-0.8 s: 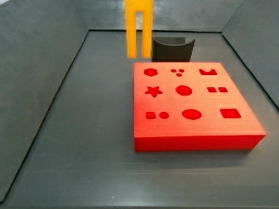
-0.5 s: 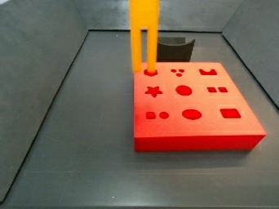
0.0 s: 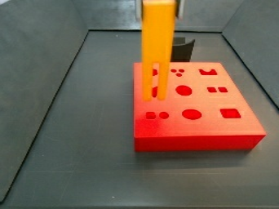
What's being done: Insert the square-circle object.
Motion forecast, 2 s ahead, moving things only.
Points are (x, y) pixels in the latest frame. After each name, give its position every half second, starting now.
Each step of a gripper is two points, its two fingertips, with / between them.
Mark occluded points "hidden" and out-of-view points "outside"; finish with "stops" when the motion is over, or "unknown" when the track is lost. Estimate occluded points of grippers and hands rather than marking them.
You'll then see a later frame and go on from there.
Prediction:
orange two-pronged square-circle peg: (157, 48) (161, 62) (165, 74) (162, 76) (157, 88)
gripper: (172, 14)/(142, 15) (185, 37)/(157, 39) (181, 48)/(154, 49) (174, 51)/(148, 52) (170, 65)/(145, 66)

